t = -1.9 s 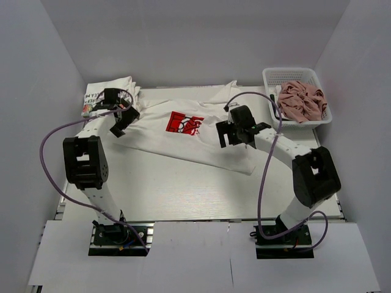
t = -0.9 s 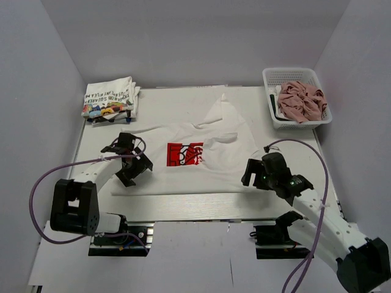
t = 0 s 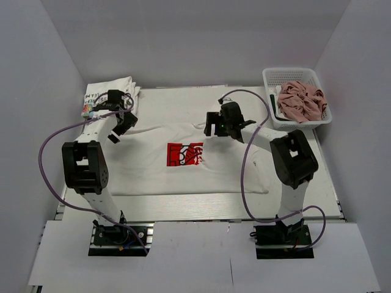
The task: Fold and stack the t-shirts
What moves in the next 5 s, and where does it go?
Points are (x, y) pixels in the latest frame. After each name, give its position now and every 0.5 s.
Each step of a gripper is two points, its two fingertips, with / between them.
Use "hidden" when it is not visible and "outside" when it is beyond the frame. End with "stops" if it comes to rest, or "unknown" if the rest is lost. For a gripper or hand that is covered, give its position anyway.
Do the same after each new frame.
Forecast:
robot's left gripper: (119, 140)/(132, 127) (119, 138)/(132, 124) (121, 141)/(134, 129) (119, 136)/(131, 124) (122, 135)/(131, 126) (128, 129)/(128, 129) stops
robot's right gripper: (205, 131)/(221, 131) (210, 131)/(226, 129) (207, 139)/(223, 137) (211, 107)/(227, 108) (217, 101)/(232, 102) (217, 98)/(232, 99) (214, 99)/(229, 99) (209, 104)/(225, 103) (211, 102)/(226, 103) (209, 96)/(225, 96) (207, 100)/(222, 101)

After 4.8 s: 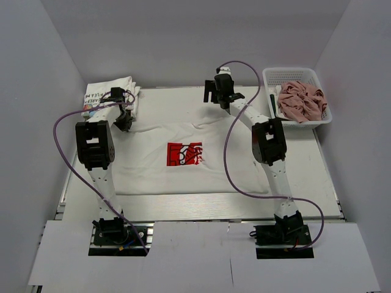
white t-shirt with red print: (192, 156) (192, 156) (192, 156) (192, 158) (191, 161) (191, 166) (191, 168) (191, 168) (191, 167) (191, 166) (187, 152)
robot's left gripper: (128, 130)/(128, 130) (128, 130)/(128, 130) (127, 131)/(127, 131) (126, 138)/(126, 138) (123, 134)/(123, 134) (121, 150)/(121, 150) (120, 162)/(120, 162) (115, 166)/(128, 150) (126, 170)/(139, 156) (126, 169)/(140, 156) (131, 177)/(145, 164)
robot's right gripper: (207, 97)/(223, 97) (207, 102)/(220, 102) (216, 102)/(216, 102) (225, 100)/(225, 100) (235, 117)/(235, 117) (240, 140)/(240, 140) (239, 168)/(240, 168) (235, 167)/(253, 169) (222, 173)/(239, 176) (226, 167)/(241, 172) (225, 128)/(239, 136)

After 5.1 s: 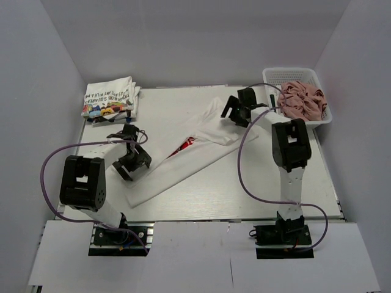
white t-shirt with red print: (186, 149) (179, 154) (178, 154) (192, 153) (205, 148) (210, 144) (210, 144) (210, 144) (210, 144) (210, 145) (210, 139)
robot's left gripper: (133, 181)/(148, 169) (130, 174)/(149, 166) (143, 191)/(161, 193) (169, 196)/(185, 199) (205, 176)/(221, 175) (194, 175)/(214, 176) (166, 186)/(186, 185) (178, 190)/(190, 191) (189, 194)/(189, 194) (190, 199)/(190, 199) (191, 191)/(191, 191)
robot's right gripper: (223, 117)/(237, 124) (222, 108)/(237, 111) (216, 121)/(232, 122) (211, 120)/(227, 121) (214, 97)/(227, 100) (213, 95)/(228, 95) (215, 140)/(231, 137) (216, 192)/(231, 185) (221, 204)/(238, 197) (229, 204)/(230, 203) (226, 187)/(227, 187)

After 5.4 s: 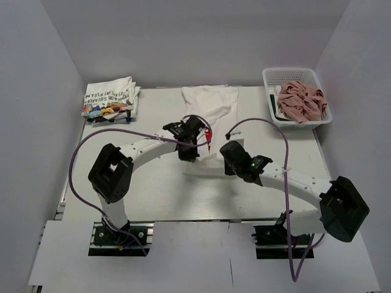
white t-shirt with red print: (210, 132) (210, 126) (210, 124) (210, 123) (210, 123) (210, 123) (210, 123) (210, 123) (210, 124) (207, 131) (200, 144)
robot's left gripper: (193, 161)/(193, 161) (195, 137)/(195, 137) (182, 126)/(196, 124) (156, 127)/(174, 122) (146, 156)/(164, 148) (151, 156)/(169, 149) (171, 160)/(186, 157) (180, 161)/(186, 160) (186, 157)/(186, 157) (186, 166)/(186, 166) (182, 180)/(182, 180)
robot's right gripper: (227, 166)/(228, 166) (228, 141)/(228, 141) (219, 128)/(231, 129) (211, 128)/(226, 127) (195, 144)/(209, 141) (198, 105)/(213, 104) (225, 142)/(241, 146) (228, 158)/(241, 162) (232, 160)/(232, 160) (237, 163)/(237, 163) (232, 184)/(235, 184)

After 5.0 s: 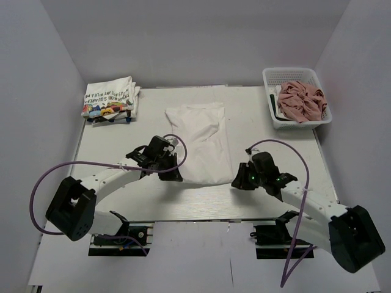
white t-shirt with red print: (200, 144) (198, 146) (198, 144) (199, 133) (198, 125) (195, 116) (195, 111) (196, 110) (196, 110) (198, 113) (201, 138)
robot's left gripper: (182, 180)/(182, 180) (179, 184)/(179, 184) (178, 184)/(178, 184) (179, 142)/(179, 142) (172, 114)/(172, 114) (170, 100)/(170, 100) (172, 93)/(172, 93) (169, 96)/(182, 91) (172, 85)/(187, 81) (183, 111)/(196, 106) (184, 138)/(199, 135)
robot's right gripper: (232, 184)/(235, 184) (224, 181)/(231, 181) (227, 178)/(227, 178) (228, 147)/(228, 147) (224, 116)/(224, 116) (219, 97)/(219, 97) (217, 91)/(217, 91) (216, 91)/(227, 93) (209, 82)/(222, 83) (203, 110)/(214, 115) (213, 143)/(226, 149)

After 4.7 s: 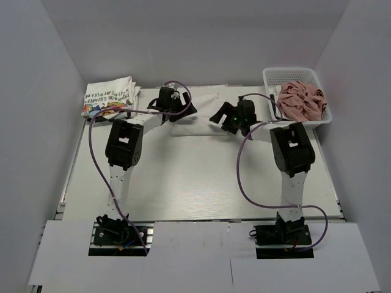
white t-shirt with red print: (199, 116) (202, 154) (202, 155) (201, 155) (202, 155) (203, 154) (203, 152) (202, 151) (202, 151) (205, 151) (195, 144)
robot's left gripper: (182, 117)/(196, 112) (181, 153)/(198, 150) (160, 142)/(176, 137) (171, 144)/(171, 144) (179, 136)/(179, 136) (180, 133)/(180, 133) (180, 132)/(180, 132) (168, 129)/(185, 127) (172, 140)/(188, 143) (186, 138)/(194, 141) (188, 135)/(188, 135)
robot's right gripper: (210, 120)/(222, 127) (215, 158)/(229, 161) (213, 138)/(228, 138) (210, 131)/(217, 131) (218, 129)/(218, 129) (223, 131)/(223, 131) (226, 132)/(226, 132) (223, 125)/(239, 127) (228, 131)/(246, 133) (235, 139)/(252, 140) (242, 139)/(260, 141)

